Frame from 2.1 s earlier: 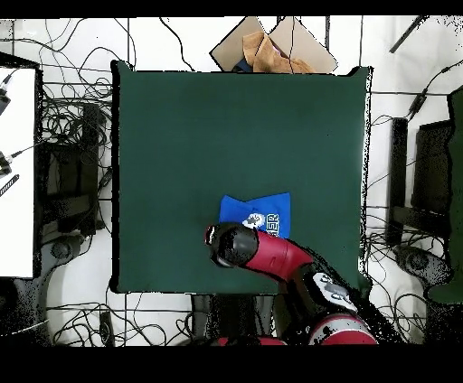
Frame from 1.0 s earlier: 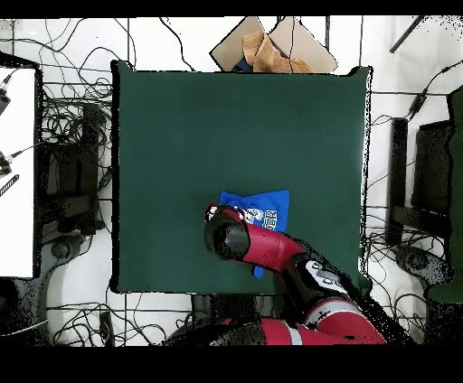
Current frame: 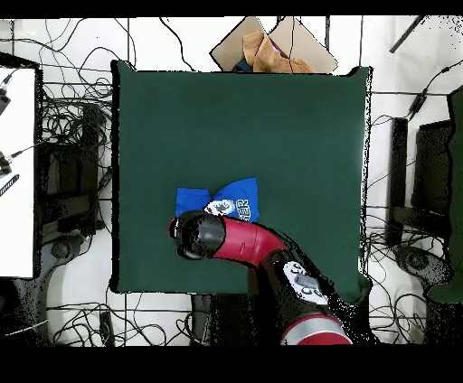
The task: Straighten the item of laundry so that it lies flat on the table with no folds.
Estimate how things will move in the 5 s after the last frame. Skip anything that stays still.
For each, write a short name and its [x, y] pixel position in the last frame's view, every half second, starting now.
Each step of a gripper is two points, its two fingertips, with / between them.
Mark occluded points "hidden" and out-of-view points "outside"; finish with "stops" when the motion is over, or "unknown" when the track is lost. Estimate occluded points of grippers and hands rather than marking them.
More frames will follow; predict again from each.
blue printed T-shirt: [217, 220] [210, 218] [210, 218] [210, 218] [210, 218] [210, 218] [207, 221] [206, 222] [209, 222] [223, 222] [245, 218]
gripper: [183, 228]/[197, 229] [168, 233]/[181, 234] [178, 227]/[191, 227] [210, 215]/[223, 216] [231, 204]/[244, 206] [240, 214]/[252, 216] [227, 228]/[239, 231] [227, 231]/[230, 232] [236, 229]/[236, 229] [271, 225]/[271, 225] [292, 221]/[292, 221]

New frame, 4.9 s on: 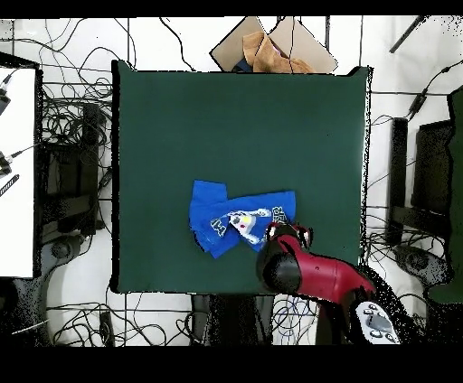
blue printed T-shirt: [239, 219] [256, 215] [268, 212] [269, 207] [268, 201] [269, 193] [271, 199] [272, 204] stops
gripper: [288, 222]/[288, 222] [309, 218]/[309, 218] [322, 212]/[322, 212] [324, 203]/[324, 203] [319, 184]/[319, 184] [319, 173]/[319, 173] [318, 203]/[318, 203] [312, 228]/[312, 228] [295, 235]/[308, 234] [275, 217]/[289, 215] [269, 190]/[283, 188]

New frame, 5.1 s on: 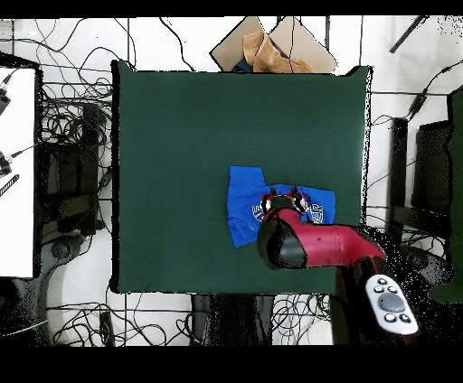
blue printed T-shirt: [274, 206] [274, 206] [274, 206] [278, 210] [280, 212] [281, 198] [281, 187] [281, 181] stops
gripper: [274, 189]/[288, 187] [294, 191]/[307, 191] [292, 196]/[304, 195] [298, 206]/[309, 205] [306, 214]/[306, 214] [301, 183]/[301, 183] [294, 160]/[294, 160] [294, 156]/[298, 156] [280, 151]/[293, 150] [270, 154]/[284, 154] [256, 183]/[269, 183]

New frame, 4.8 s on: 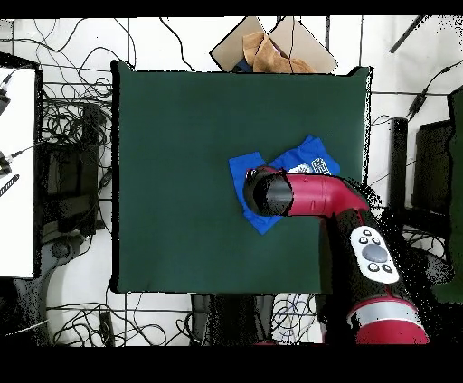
gripper: [259, 175]/[273, 174] [246, 207]/[259, 206] [240, 223]/[252, 222] [240, 224]/[252, 222] [242, 218]/[254, 216] [250, 221]/[262, 219] [251, 220]/[263, 218] [256, 225]/[268, 223] [256, 228]/[266, 227] [258, 227]/[258, 227] [255, 230]/[255, 230]

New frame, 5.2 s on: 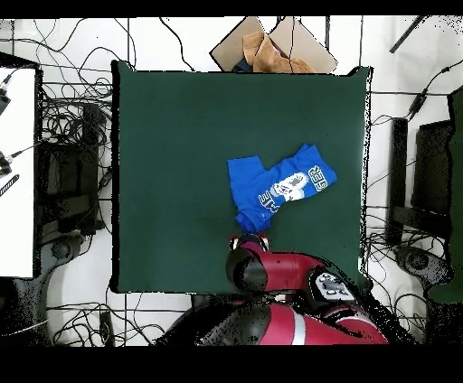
blue printed T-shirt: [277, 188] [261, 216] [247, 232] [240, 237] [244, 228] [257, 219] [273, 203] [284, 189] [276, 194] [240, 213] [223, 224]
gripper: [249, 236]/[249, 236] [234, 265]/[234, 265] [209, 277]/[209, 277] [222, 270]/[222, 270] [263, 246]/[263, 246] [280, 239]/[280, 239] [305, 202]/[305, 202] [319, 180]/[319, 180] [271, 201]/[271, 201] [201, 245]/[201, 245] [155, 251]/[155, 251]

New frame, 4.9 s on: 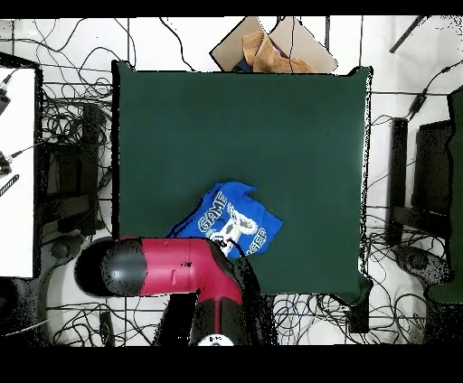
blue printed T-shirt: [224, 224] [216, 224] [213, 227] stops
gripper: [163, 253]/[163, 253] [145, 242]/[145, 242] [137, 256]/[137, 256] [136, 266]/[136, 266] [147, 266]/[147, 266] [158, 268]/[158, 268] [155, 268]/[162, 271] [153, 268]/[165, 272] [151, 267]/[163, 272] [160, 253]/[172, 259] [176, 243]/[188, 249]

